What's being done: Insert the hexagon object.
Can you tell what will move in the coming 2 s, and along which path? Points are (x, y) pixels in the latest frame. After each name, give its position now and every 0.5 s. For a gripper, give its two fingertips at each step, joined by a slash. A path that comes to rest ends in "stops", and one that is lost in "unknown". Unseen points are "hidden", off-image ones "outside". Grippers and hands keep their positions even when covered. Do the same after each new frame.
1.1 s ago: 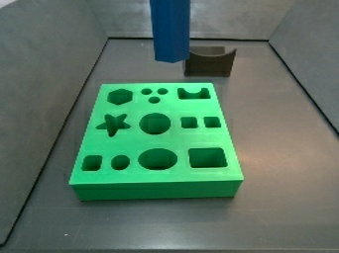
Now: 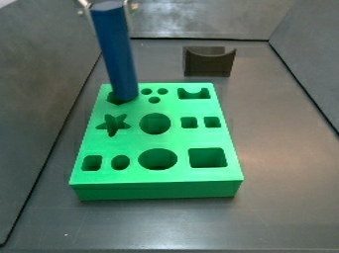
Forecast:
blue hexagonal peg: (117, 52) (114, 55) (112, 57) (113, 67) (115, 77)
robot gripper: (95, 32)/(131, 31) (93, 35)/(128, 34) (91, 37)/(126, 37) (94, 50)/(128, 50) (97, 63)/(130, 62)

